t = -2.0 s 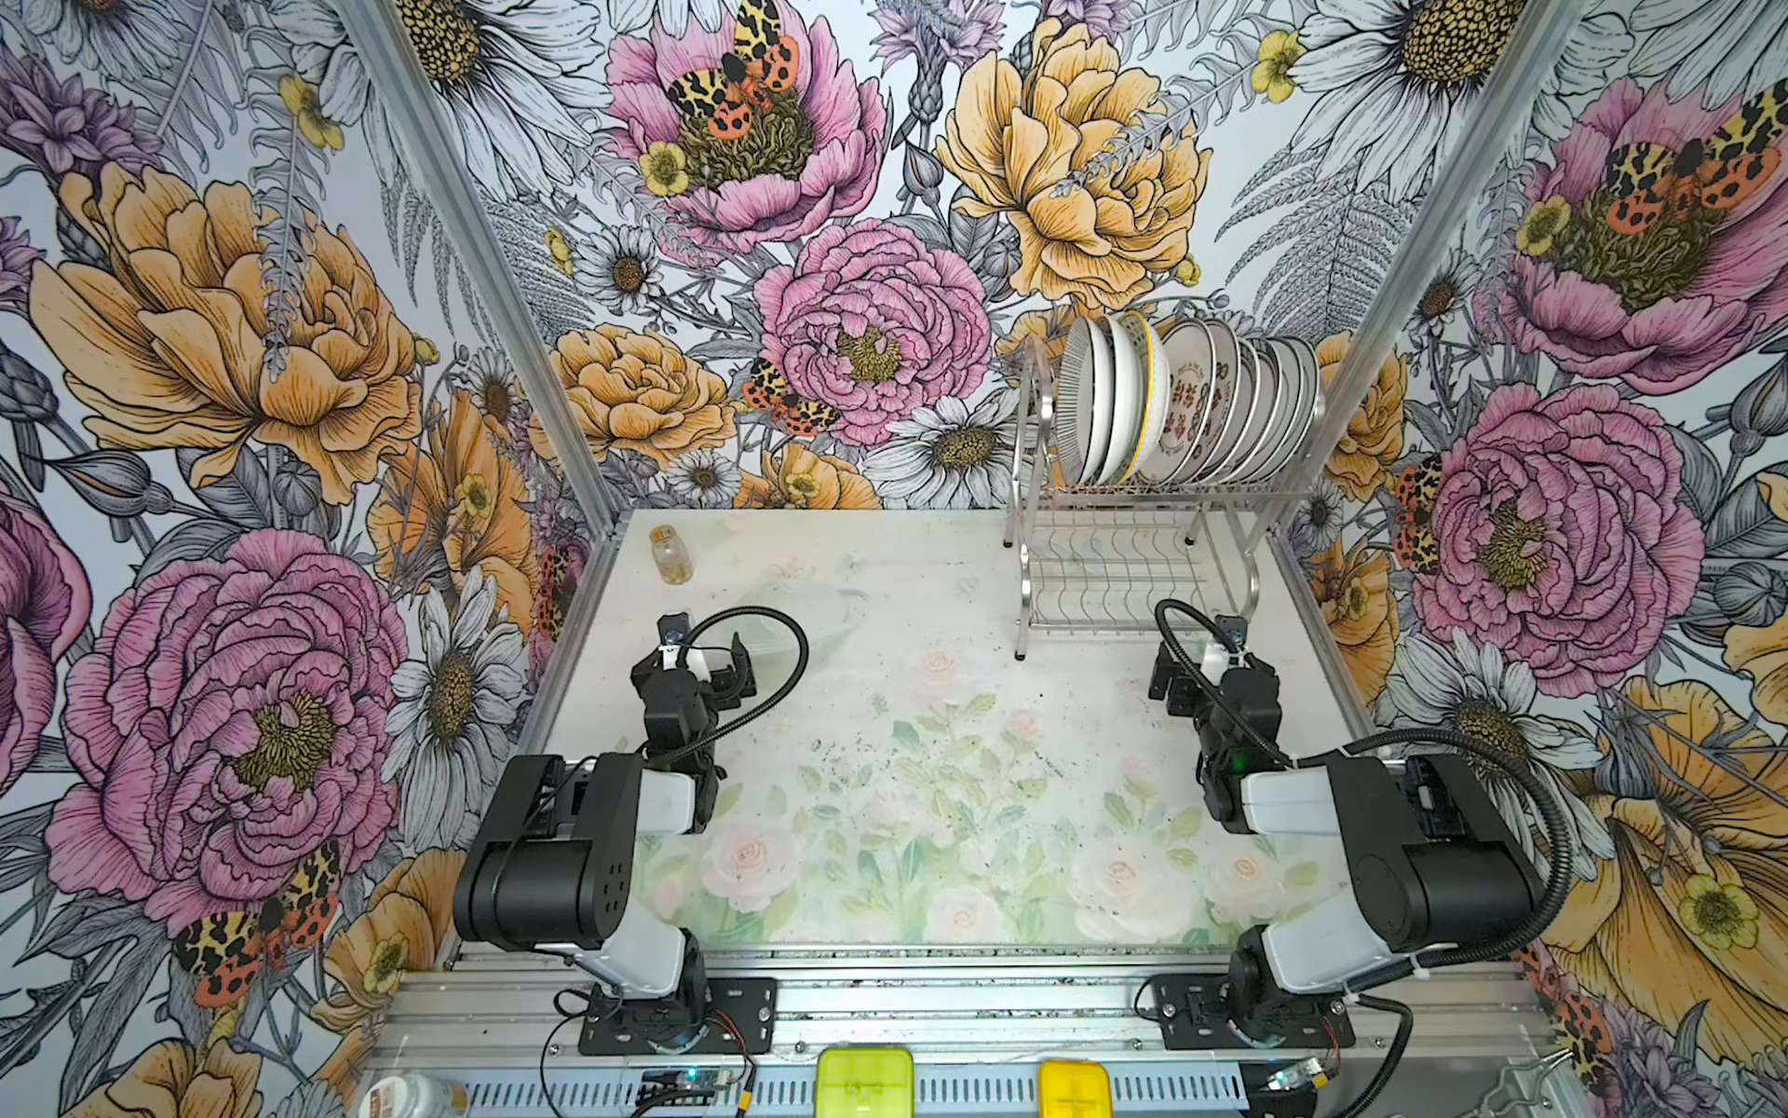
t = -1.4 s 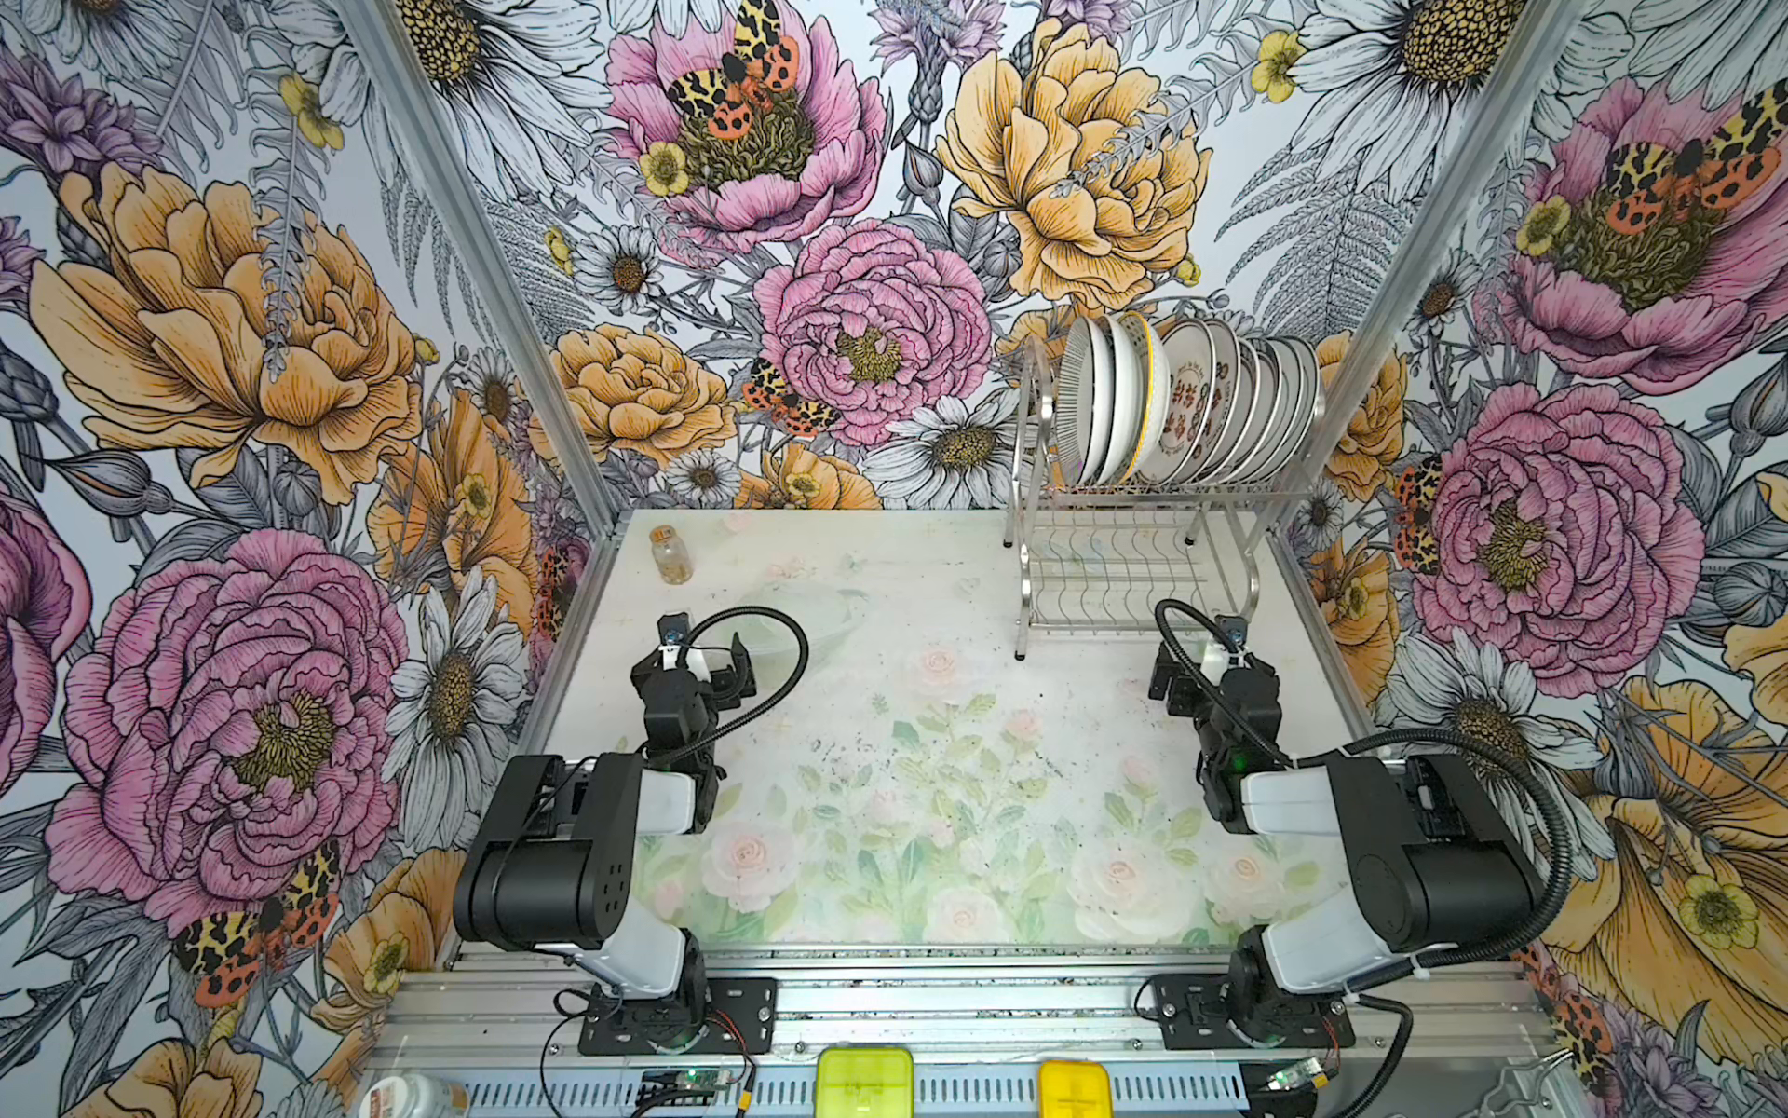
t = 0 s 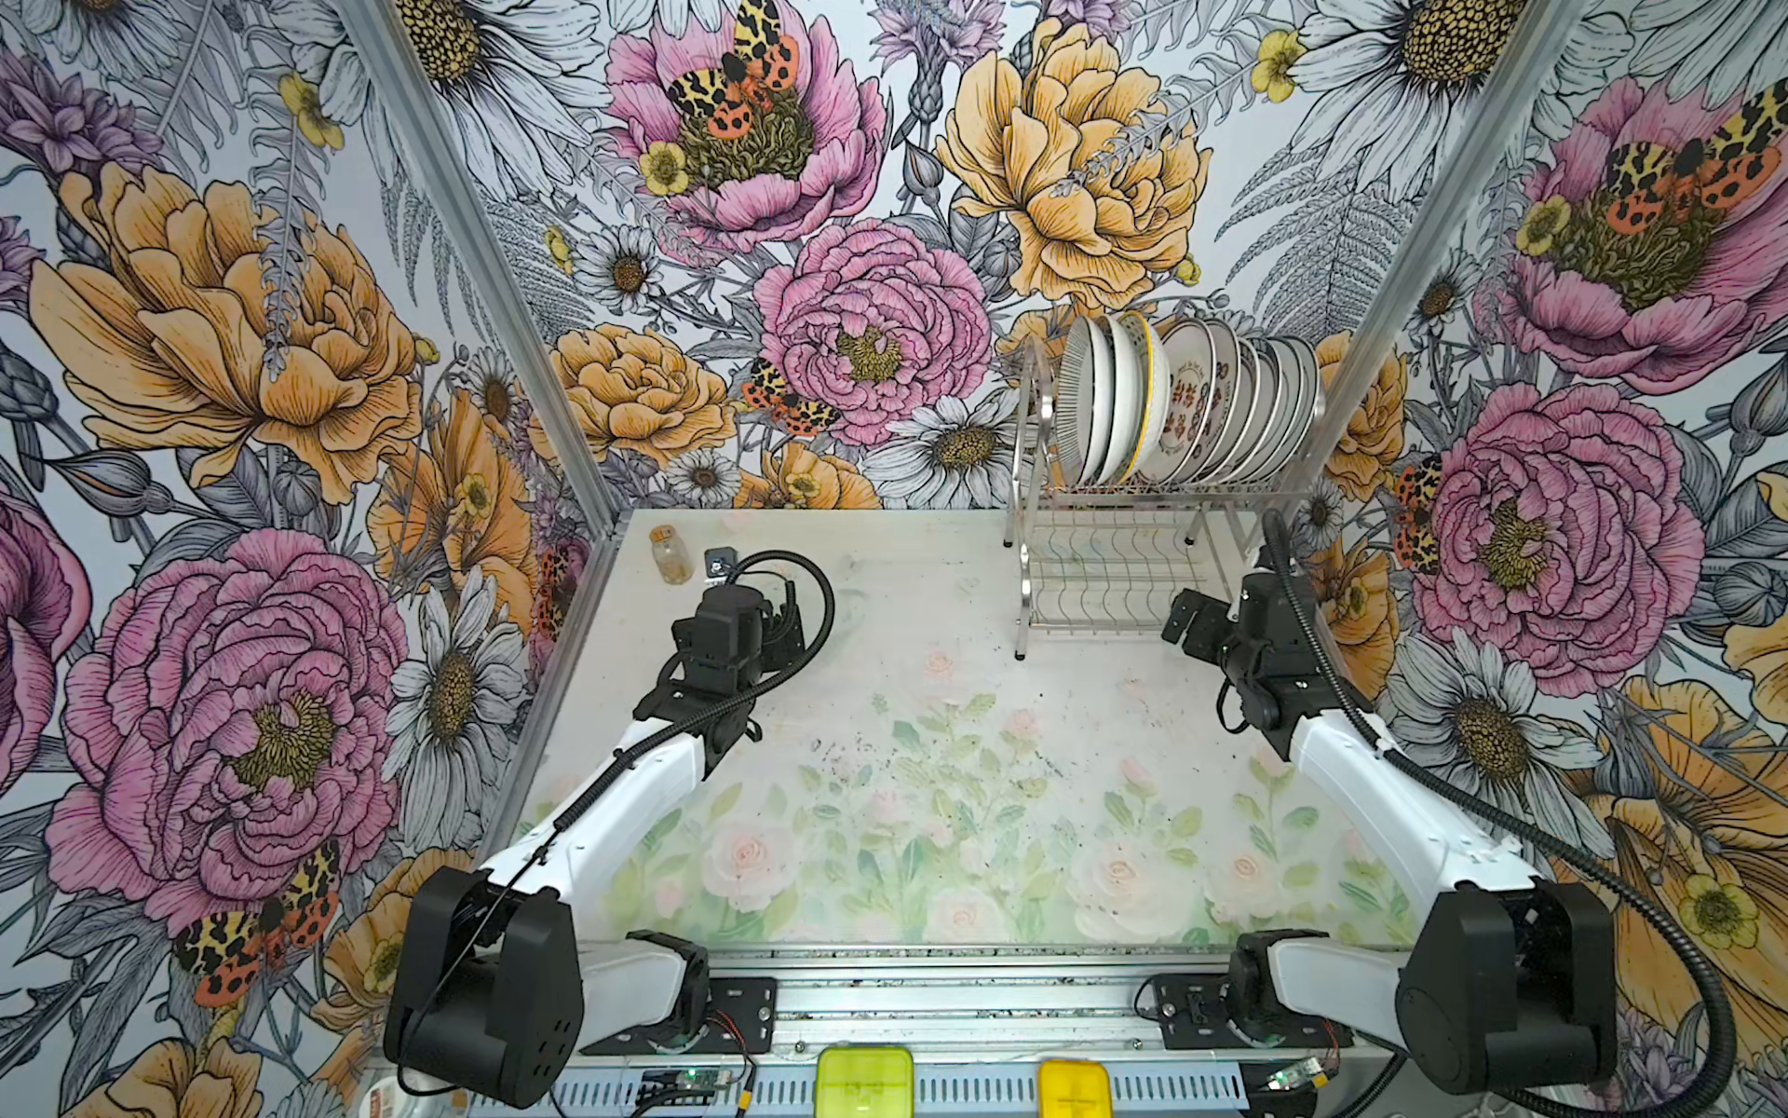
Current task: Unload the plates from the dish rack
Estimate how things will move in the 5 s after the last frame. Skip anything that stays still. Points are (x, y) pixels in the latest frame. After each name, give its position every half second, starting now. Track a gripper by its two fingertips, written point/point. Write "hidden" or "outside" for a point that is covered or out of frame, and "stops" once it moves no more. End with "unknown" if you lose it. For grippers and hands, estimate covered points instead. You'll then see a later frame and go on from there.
metal wire dish rack: (1151, 503) (1151, 503) (1151, 503) (1151, 503) (1151, 503) (1151, 503) (1151, 503) (1151, 503) (1146, 502) (1134, 502) (1083, 512)
white plate with black striped rim: (1076, 402) (1076, 402) (1076, 402) (1076, 402) (1076, 402) (1076, 402) (1076, 402) (1076, 402) (1069, 399) (1054, 401) (996, 422)
left gripper: (726, 581)/(791, 581) (778, 593)/(835, 602) (874, 591)/(926, 607) (981, 577)/(1024, 593) (1018, 566)/(1056, 579) (1040, 560)/(1074, 570) (1043, 562)/(1068, 570) (1045, 565)/(1062, 570) (1039, 566)/(1055, 572) (1026, 570)/(1043, 576) (981, 588)/(998, 593)
right gripper: (1165, 632)/(1182, 593) (1104, 653)/(1117, 612) (1114, 658)/(1130, 617) (1172, 648)/(1195, 609) (1202, 619)/(1227, 581) (1222, 599)/(1245, 566) (1226, 595)/(1243, 569) (1229, 590)/(1240, 573) (1222, 593)/(1231, 576) (1208, 597)/(1216, 580) (1165, 604)/(1170, 588)

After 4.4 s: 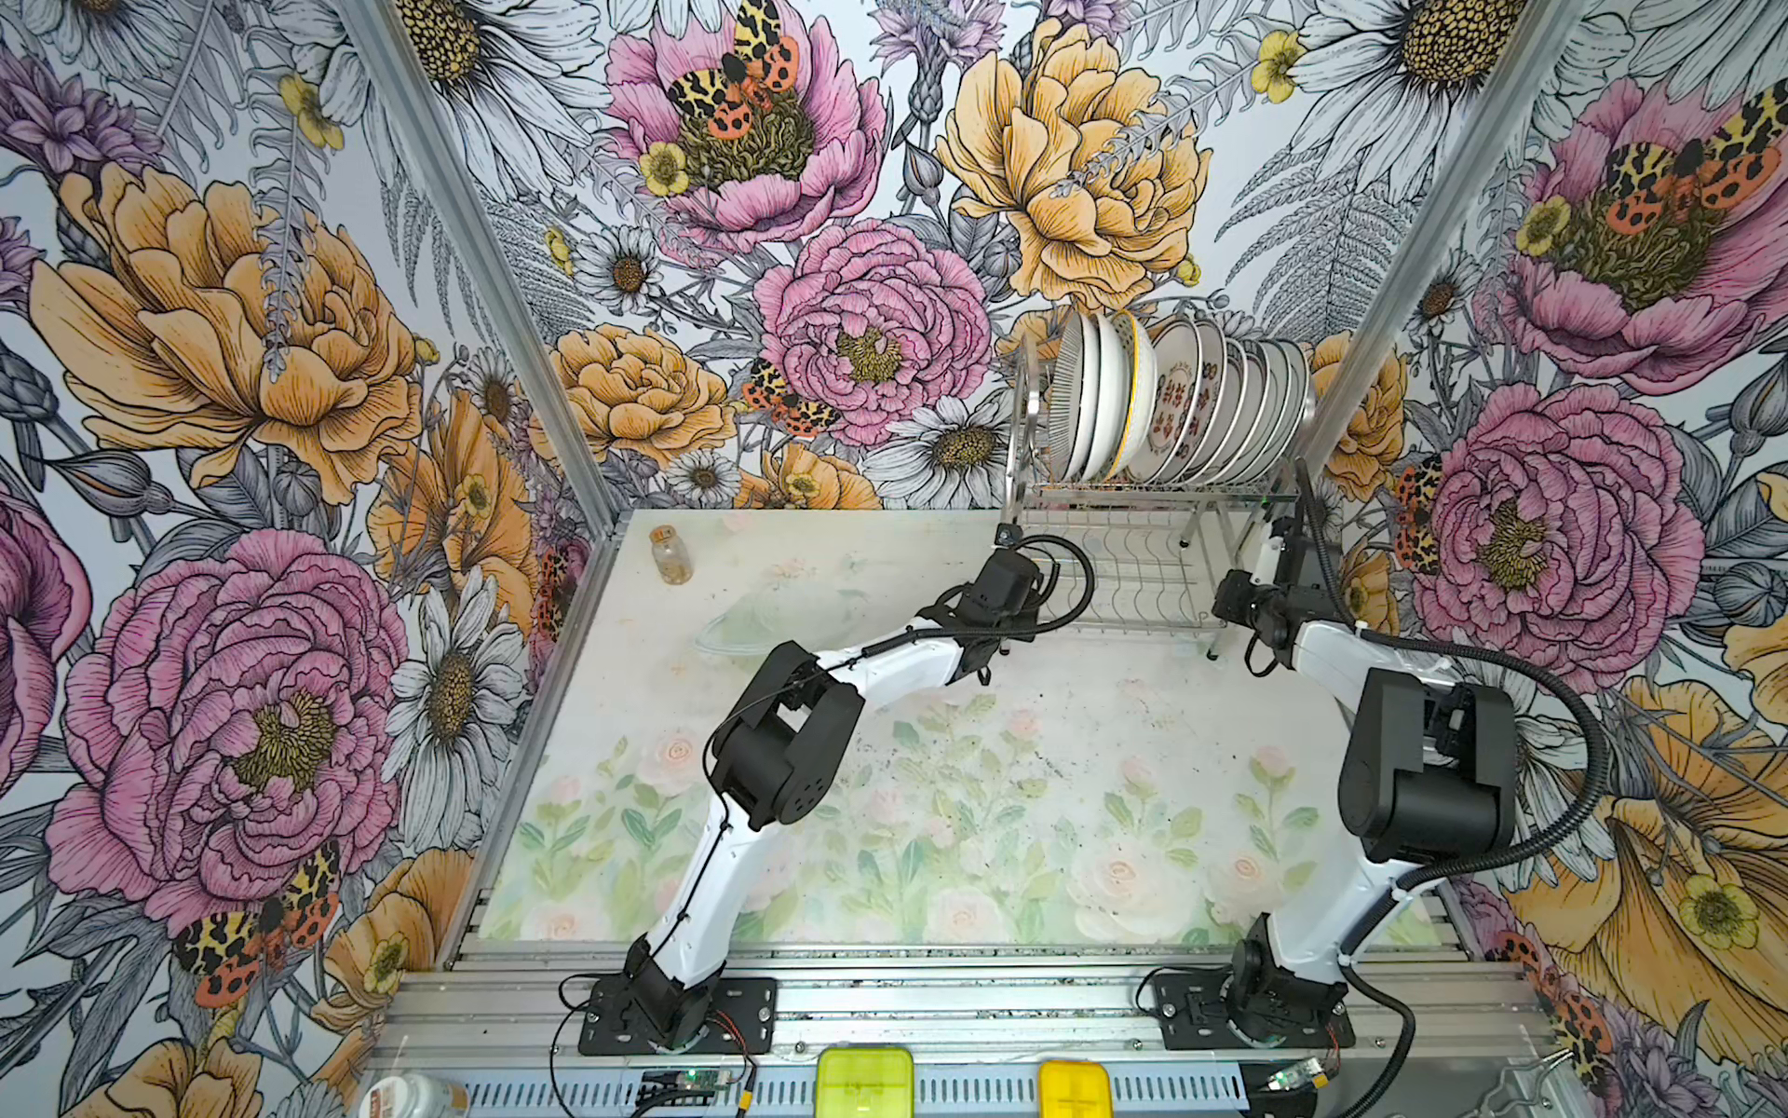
metal wire dish rack: (1143, 500) (1101, 509) (1014, 525) (916, 539) (877, 538) (852, 533) (831, 528) (825, 528) stops
white plate with black striped rim: (1064, 397) (1014, 416) (925, 444) (820, 475) (779, 476) (755, 469) (734, 464) stops
left gripper: (1034, 567)/(1050, 573) (995, 581)/(1011, 587) (928, 612)/(944, 618) (848, 642)/(865, 648) (818, 642)/(835, 647) (800, 633)/(816, 639) (784, 626)/(801, 632) (780, 628)/(797, 634) (771, 635)/(789, 641) (761, 644)/(779, 649) (758, 648)/(777, 654)
right gripper: (1215, 595)/(1224, 579) (1179, 604)/(1185, 587) (1109, 607)/(1112, 590) (1032, 614)/(1035, 599) (997, 605)/(1000, 591) (972, 592)/(975, 580) (952, 581)/(955, 570) (948, 579)/(951, 568) (950, 585)/(952, 573) (953, 593)/(954, 580) (968, 599)/(968, 585)

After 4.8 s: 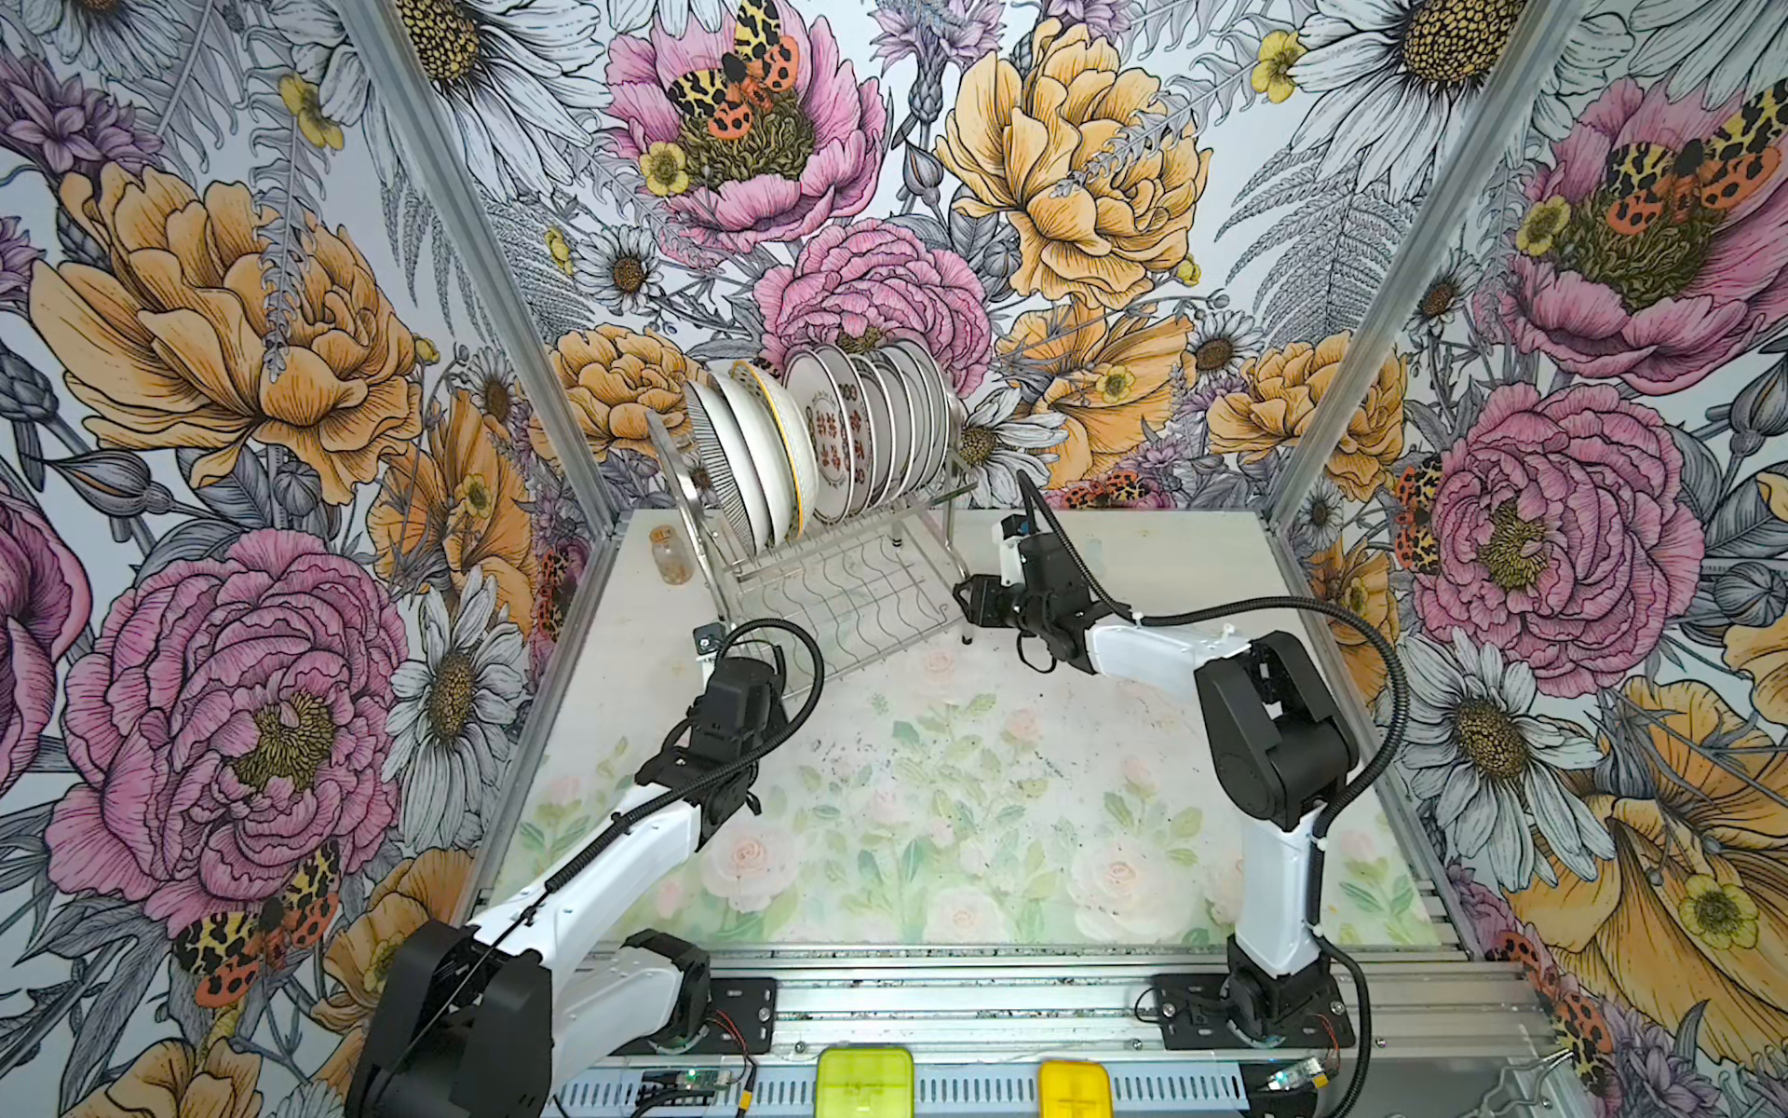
white plate with black striped rim: (724, 467) (724, 469) (731, 473) (749, 486) stops
left gripper: (754, 648)/(774, 654) (762, 648)/(782, 654) (784, 652)/(804, 658) (819, 671)/(838, 676) (811, 692)/(831, 698) (767, 700)/(789, 708) (731, 701)/(757, 710) (720, 700)/(750, 710) stops
right gripper: (956, 598)/(956, 584) (987, 601)/(987, 587) (1016, 603)/(1014, 583) (982, 602)/(1011, 573) (891, 619)/(948, 579) (814, 621)/(880, 572) (769, 593)/(835, 550) (762, 562)/(819, 524) (754, 531)/(802, 498) (754, 523)/(798, 496) (757, 512)/(797, 491)

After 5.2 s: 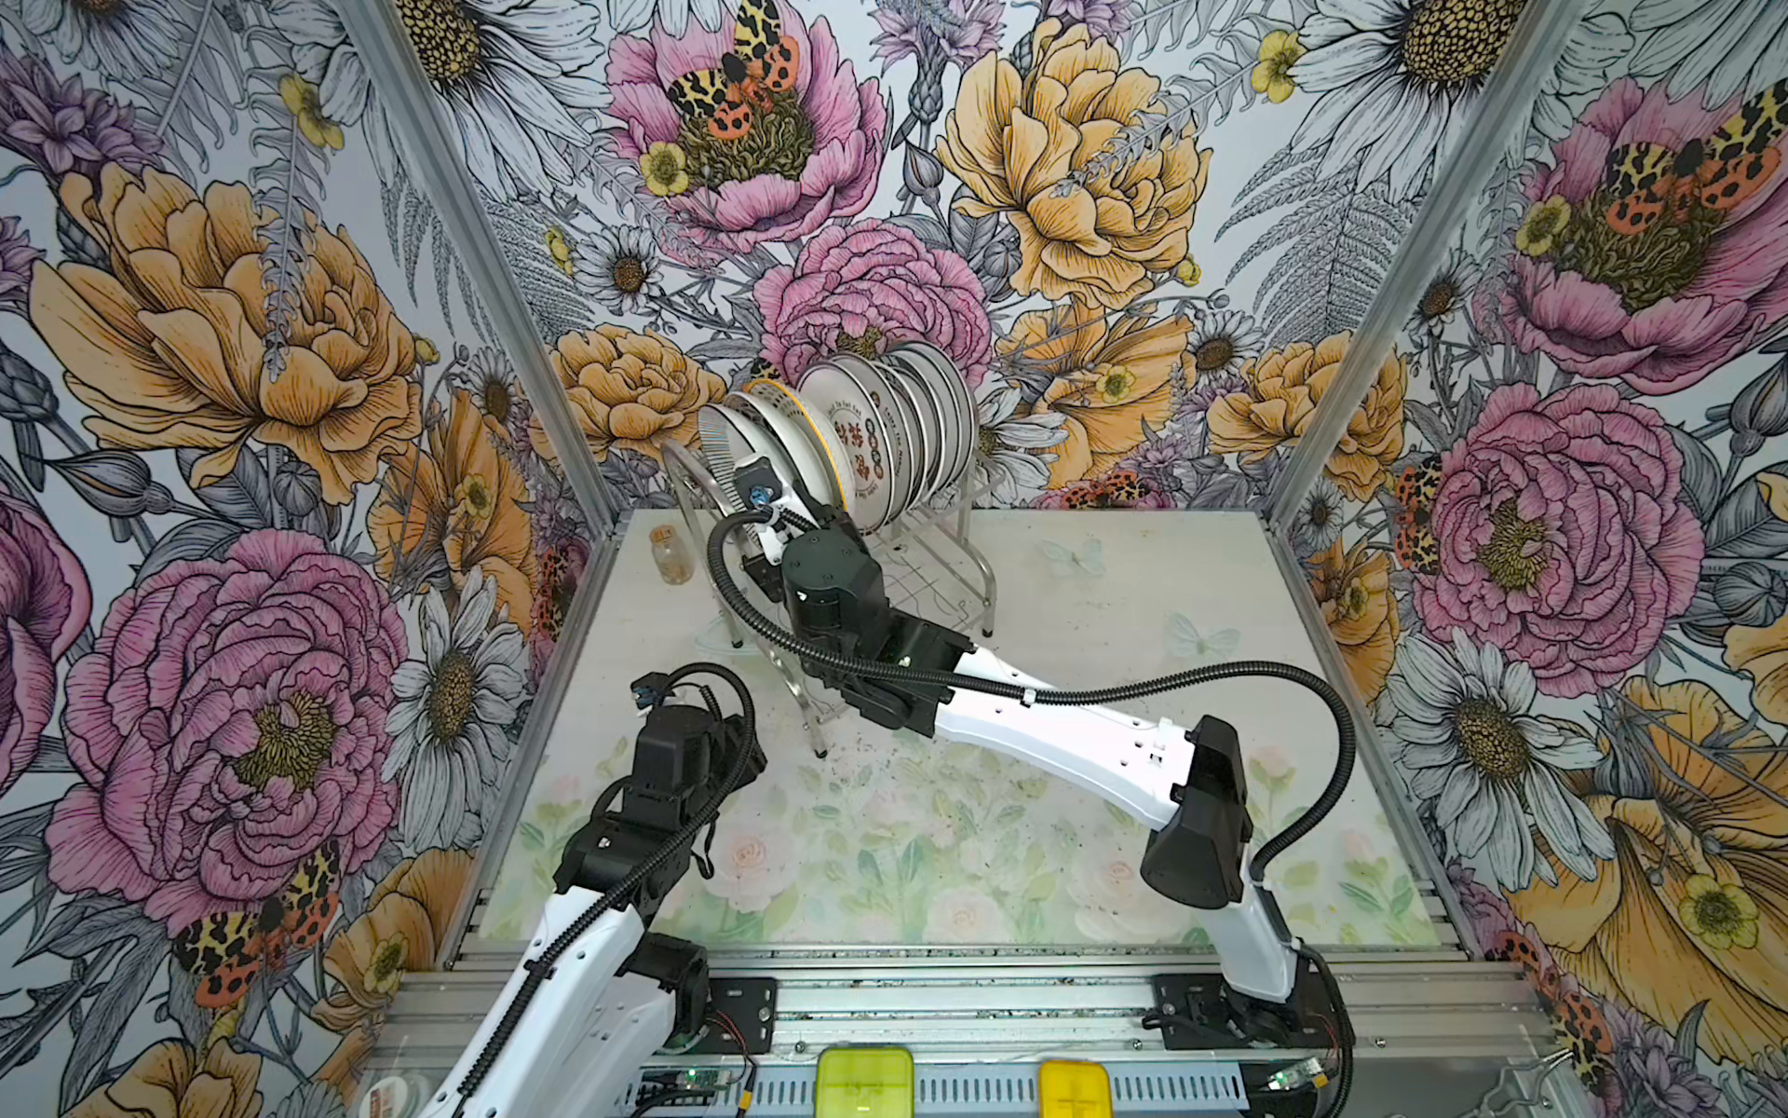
white plate with black striped rim: (751, 489) (751, 486) (751, 486) (747, 486) (744, 486) (741, 489) (738, 489) (737, 489) (734, 484) (730, 461) (732, 448)
right gripper: (757, 509)/(796, 489) (760, 503)/(796, 486) (760, 499)/(796, 482) (759, 490)/(791, 473) (757, 485)/(786, 468) (757, 481)/(781, 467) (755, 479)/(777, 465) (754, 475)/(772, 465) (757, 471)/(771, 463) (768, 454)/(782, 446) (780, 449)/(794, 441)

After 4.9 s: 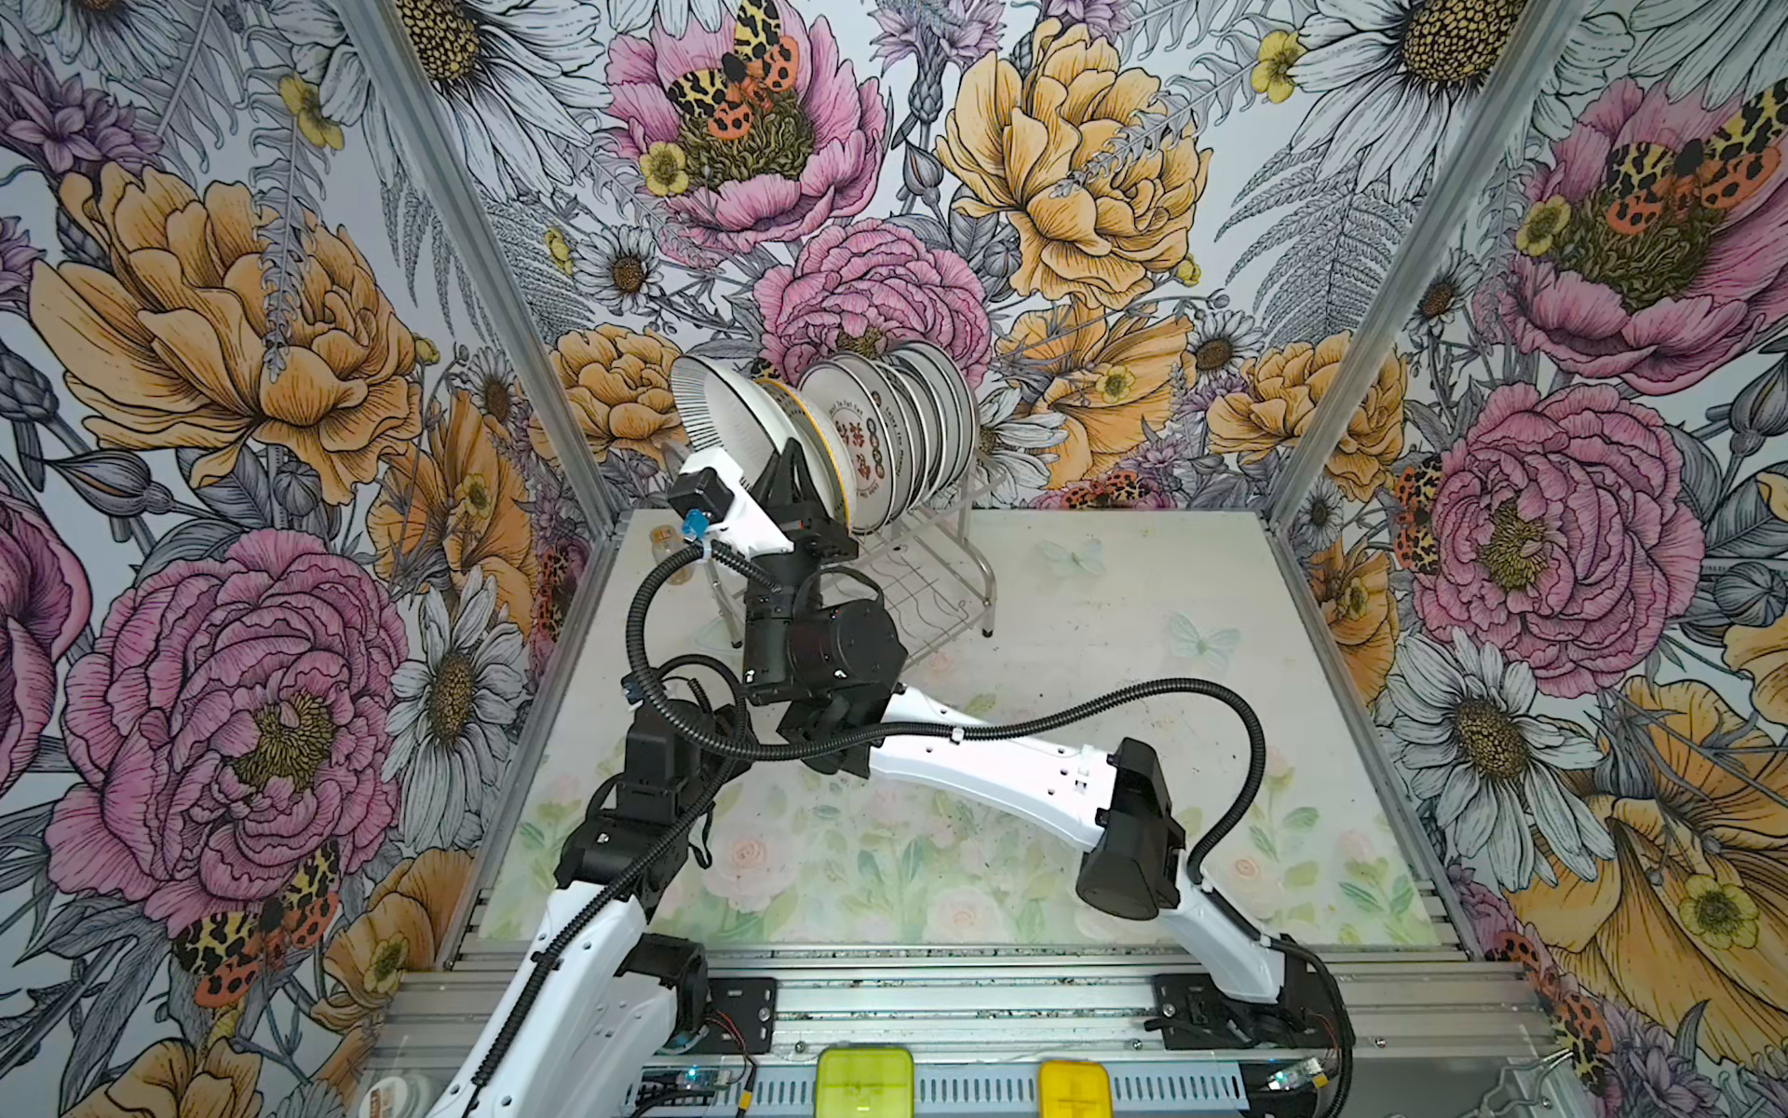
white plate with black striped rim: (732, 447) (732, 452) (751, 452) (816, 456) (1026, 501) (1149, 574) (1120, 610) (1090, 610) (1059, 616) (1012, 634) (992, 645)
left gripper: (704, 690)/(738, 702) (706, 690)/(739, 702) (710, 690)/(744, 702) (729, 690)/(763, 702) (785, 695)/(815, 707) (848, 704)/(874, 715) (934, 684)/(952, 690) (983, 643)/(993, 652) (978, 627)/(984, 638) (964, 632)/(969, 643) (941, 645)/(944, 656)
right gripper: (779, 447)/(793, 439) (781, 456)/(795, 448) (807, 459)/(821, 451) (886, 464)/(900, 457) (1115, 516)/(1129, 510) (1240, 585)/(1254, 580) (1193, 629)/(1207, 623) (1156, 634)/(1170, 628) (1134, 621)/(1148, 613) (1095, 636)/(1109, 631) (1079, 642)/(1093, 639)

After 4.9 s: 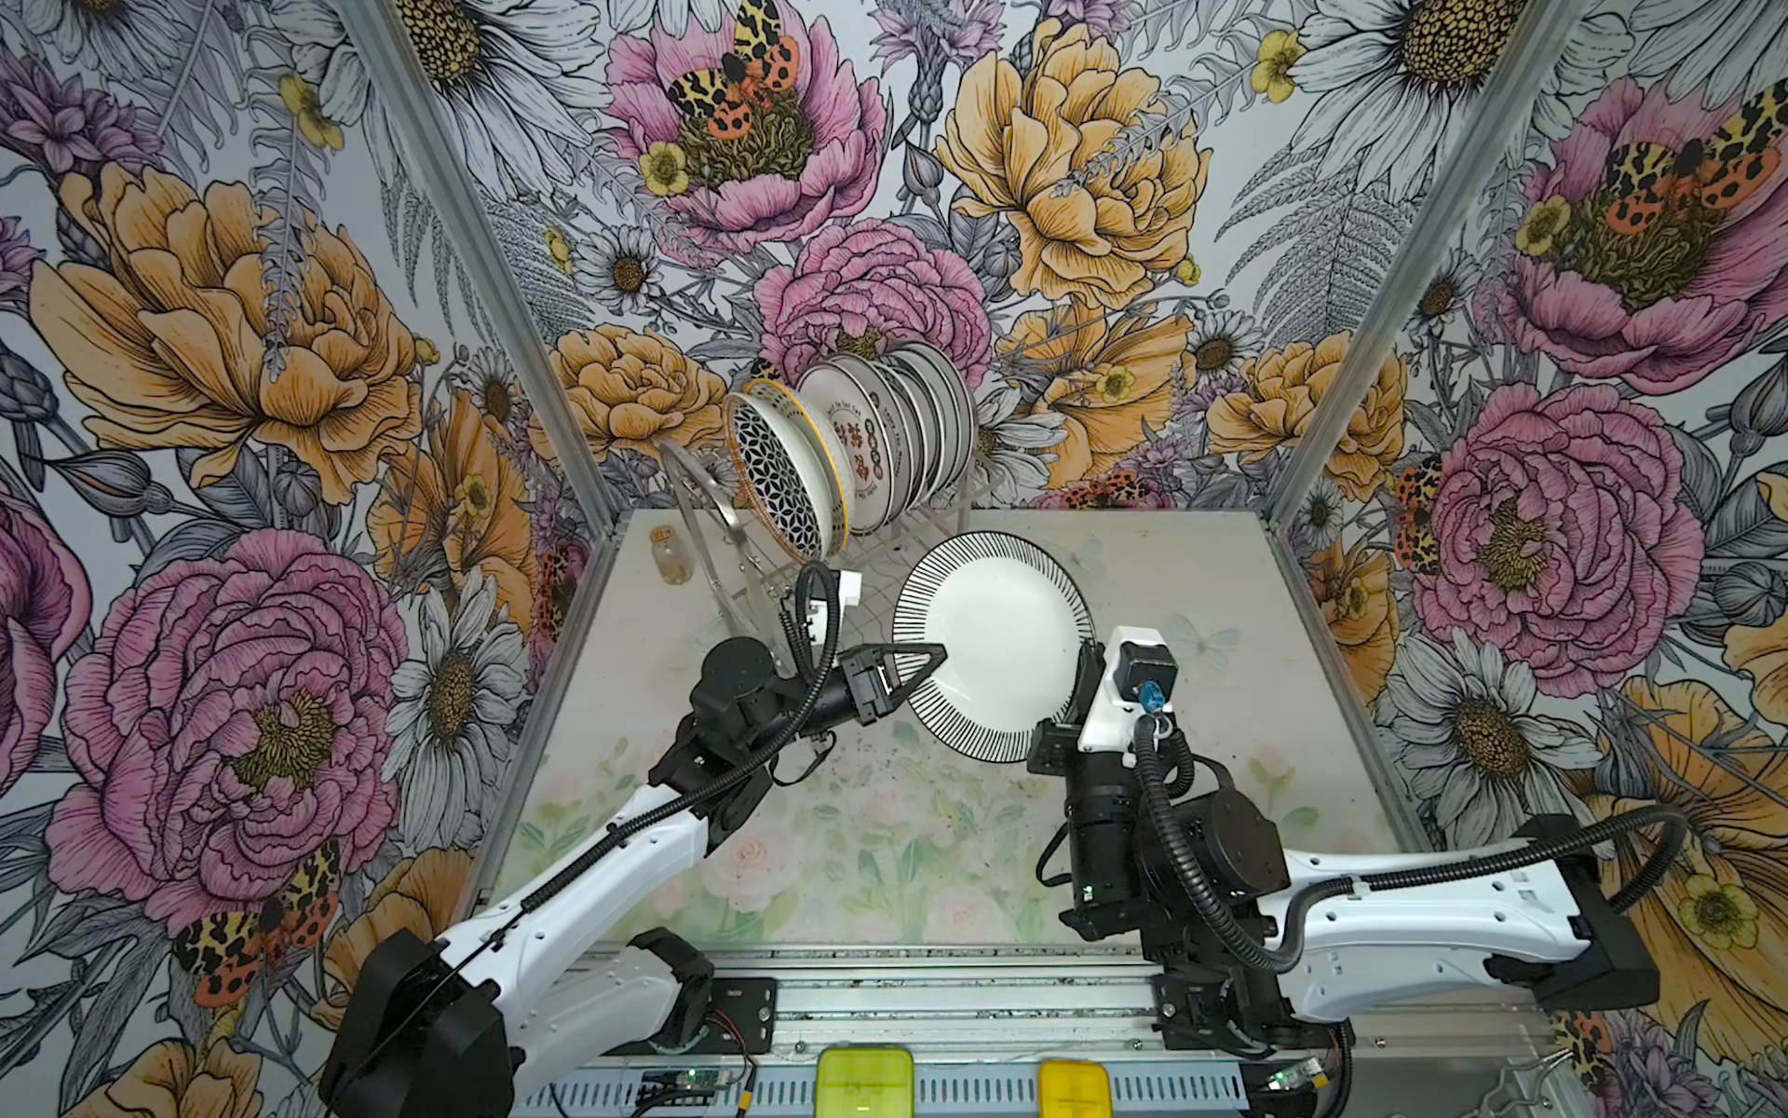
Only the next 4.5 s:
white plate with black striped rim: (995, 646) (983, 643) (981, 671) (978, 693) (978, 724) (975, 729) (975, 731) (975, 732) (996, 726) (1030, 715)
left gripper: (944, 646)/(947, 657) (930, 643)/(933, 654) (928, 665)/(928, 676) (928, 688)/(928, 696) (925, 718)/(925, 727) (919, 724)/(919, 732) (919, 725)/(919, 733) (919, 726)/(919, 735) (940, 718)/(940, 727) (974, 704)/(974, 713)
right gripper: (1081, 643)/(1095, 640) (1070, 640)/(1084, 634) (1062, 632)/(1092, 629) (1050, 609)/(1129, 620) (1076, 559)/(1171, 565) (1126, 428)/(1207, 425) (1115, 407)/(1183, 398) (1104, 387)/(1159, 372) (1113, 438)/(1157, 419) (1128, 530)/(1161, 508)

